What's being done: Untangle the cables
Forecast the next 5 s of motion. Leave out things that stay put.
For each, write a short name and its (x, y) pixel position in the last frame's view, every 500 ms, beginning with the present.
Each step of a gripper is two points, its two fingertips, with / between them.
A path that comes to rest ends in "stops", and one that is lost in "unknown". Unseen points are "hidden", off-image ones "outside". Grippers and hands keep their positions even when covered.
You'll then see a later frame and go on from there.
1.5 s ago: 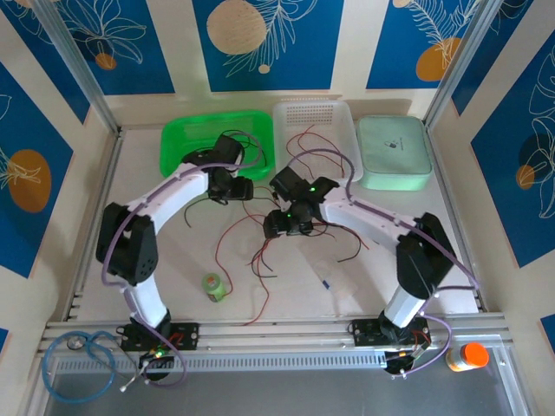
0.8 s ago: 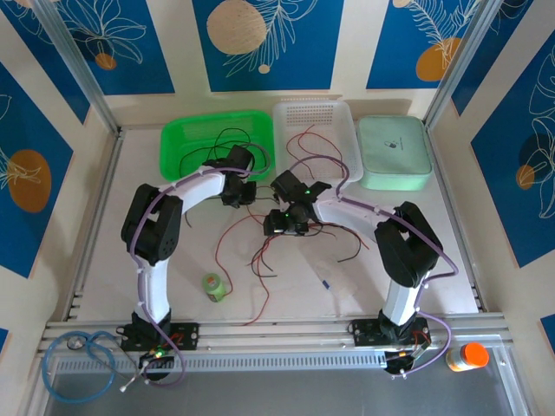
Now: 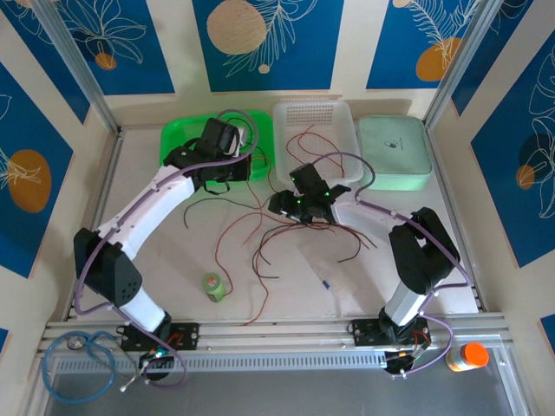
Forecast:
red cable: (264, 187) (267, 169) (270, 150) (284, 135) (304, 133) (310, 143) (312, 149) stops
robot's left gripper: (247, 169)/(248, 169) (244, 166)/(244, 166) (243, 134)/(243, 134) (269, 107)/(269, 107) (294, 110)/(295, 110) (298, 123)/(299, 123) (294, 137)/(312, 142) (259, 100)/(292, 111) (198, 144)/(235, 150) (194, 152)/(230, 157) (194, 153)/(230, 158)
robot's right gripper: (274, 209)/(289, 215) (267, 197)/(281, 208) (290, 205)/(298, 210) (331, 214)/(331, 214) (334, 222)/(334, 222) (335, 225)/(336, 225) (328, 225)/(336, 228) (269, 239)/(282, 235) (255, 259)/(266, 256) (253, 261)/(262, 260) (257, 247)/(265, 246)

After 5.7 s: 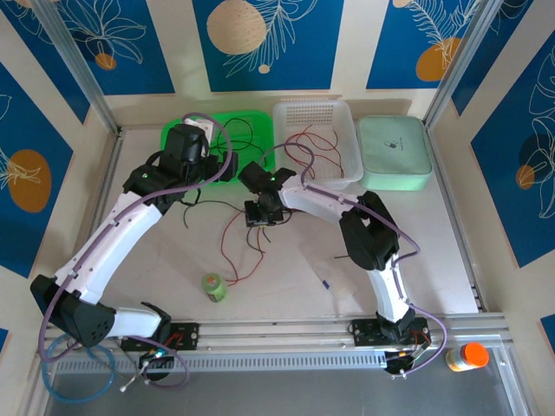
black cable: (299, 225) (295, 230) (298, 227) (309, 219) (325, 207) (325, 206) (325, 207) (324, 206) (324, 204) (337, 189) (384, 155)
red cable: (284, 234) (281, 237) (283, 235) (288, 227) (294, 216) (294, 216) (295, 216) (295, 215) (294, 217) (291, 225) (287, 230)
black cable: (303, 220) (298, 224) (301, 222) (309, 215) (319, 206) (320, 207) (321, 207) (319, 206) (317, 207) (309, 210) (299, 213)
robot's left gripper: (193, 153)/(229, 157) (188, 154)/(224, 158) (170, 157)/(208, 158) (194, 188)/(224, 190) (242, 188)/(266, 198) (275, 189)/(298, 202) (285, 192)/(305, 209) (294, 184)/(314, 199) (298, 197)/(298, 197) (281, 208)/(282, 208) (271, 216)/(272, 216)
robot's right gripper: (254, 225)/(262, 224) (247, 241)/(257, 239) (251, 243)/(251, 243) (261, 195)/(261, 195) (283, 167)/(283, 167) (295, 165)/(295, 166) (298, 167)/(299, 167) (299, 167)/(299, 167) (302, 165)/(303, 165) (340, 142)/(340, 142) (386, 101)/(387, 101)

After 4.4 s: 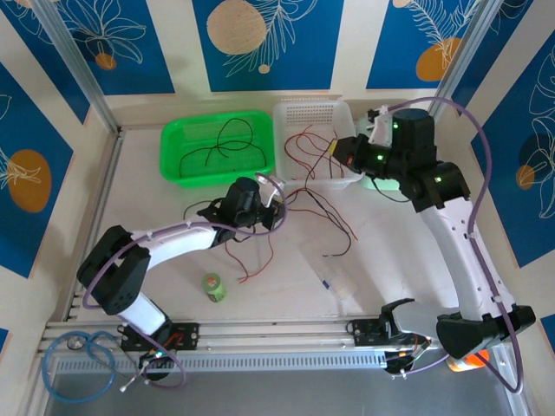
black cable: (328, 196) (375, 162) (422, 127) (443, 99) (358, 93) (280, 94) (236, 116) (232, 145) (231, 152) stops
red cable: (292, 224) (288, 229) (283, 235) (279, 239) stops
black cable: (310, 210) (301, 213) (291, 215) (283, 218) (282, 221) stops
robot's left gripper: (284, 206)/(285, 206) (273, 215)/(273, 215) (262, 224)/(263, 224) (259, 226)/(260, 227) (252, 210)/(273, 217) (243, 188)/(272, 200) (218, 182)/(250, 193) (205, 183)/(239, 193) (203, 184)/(238, 194) (214, 183)/(245, 192) (241, 208)/(256, 213)
robot's right gripper: (332, 149)/(333, 149) (377, 109)/(377, 109) (435, 67)/(435, 67) (434, 39)/(434, 39) (345, 29)/(345, 29) (265, 46)/(265, 46) (237, 47)/(237, 47) (222, 133)/(222, 133) (228, 149)/(232, 149) (228, 155)/(240, 154) (269, 139)/(284, 137)

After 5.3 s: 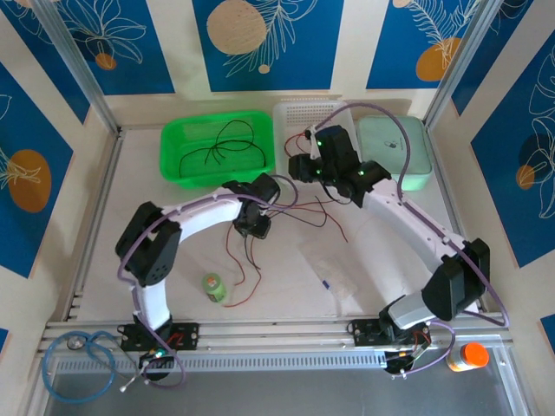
red cable: (279, 237) (281, 237) (286, 219) (284, 205) (283, 202) (281, 199) (282, 175) (286, 139) (317, 121) (313, 139) (313, 143)
black cable: (282, 223) (283, 223) (290, 207) (296, 196) (297, 194) (304, 192) (342, 195) (396, 202) (387, 211) (382, 212) (345, 174)
robot's left gripper: (250, 228)/(260, 232) (256, 231)/(261, 233) (264, 210)/(265, 210) (269, 190)/(269, 190) (268, 191)/(269, 191) (265, 187)/(265, 187) (247, 153)/(247, 153) (270, 114)/(270, 114) (296, 94)/(297, 94) (300, 116)/(301, 116) (292, 126)/(310, 129)
robot's right gripper: (294, 164)/(306, 163) (300, 178)/(309, 178) (310, 196)/(319, 196) (304, 214)/(317, 217) (305, 210)/(318, 213) (312, 205)/(312, 205) (369, 196)/(369, 196) (398, 210)/(399, 210) (387, 216)/(388, 216) (382, 217)/(382, 217) (365, 184)/(365, 185)

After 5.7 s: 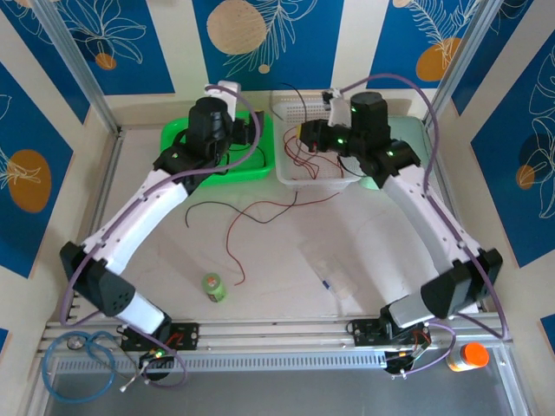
black cable: (295, 120) (238, 108) (220, 132) (220, 150) (219, 154) stops
black cable: (241, 211) (241, 211) (241, 211) (241, 211) (241, 211) (241, 211) (241, 211) (241, 211) (242, 210) (243, 203) (241, 164)
robot's left gripper: (218, 108)/(255, 112) (175, 148)/(214, 150) (161, 167)/(200, 170) (165, 179)/(203, 184) (189, 188)/(222, 195) (211, 195)/(236, 201) (245, 202)/(257, 206) (264, 209)/(276, 216) (269, 218)/(276, 223) (272, 201)/(272, 201) (255, 144)/(255, 145)
robot's right gripper: (299, 130)/(299, 130) (249, 114)/(249, 114) (231, 134)/(231, 134) (225, 153)/(233, 149) (228, 145)/(238, 141) (255, 161)/(268, 160) (297, 202)/(311, 204) (306, 203)/(319, 205) (312, 204)/(326, 207) (316, 202)/(329, 205) (318, 208)/(332, 212)

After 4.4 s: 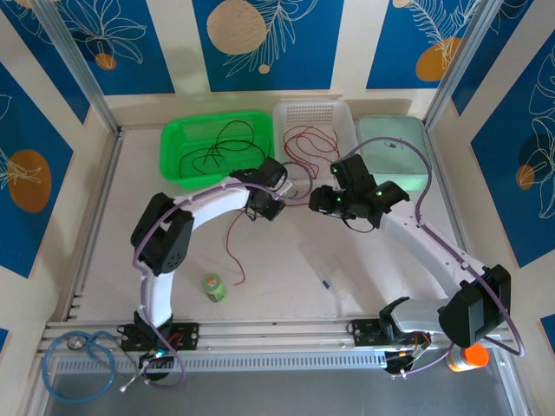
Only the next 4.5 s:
black cable: (242, 209) (242, 172) (236, 138) (231, 133) (229, 150) (228, 153) (226, 156) stops
robot's left gripper: (273, 210)/(273, 210) (260, 157)/(260, 157) (237, 96)/(238, 96) (226, 92)/(226, 92) (234, 131)/(236, 133) (229, 139)/(244, 145) (191, 117)/(215, 120) (173, 130)/(200, 130) (172, 134)/(199, 134) (174, 135)/(201, 135)
robot's right gripper: (316, 202)/(329, 205) (317, 206)/(330, 209) (322, 216)/(337, 222) (316, 219)/(332, 227) (314, 220)/(329, 229) (274, 211)/(292, 212) (239, 245)/(253, 236) (223, 259)/(235, 251) (229, 266)/(240, 259) (249, 264)/(260, 256)

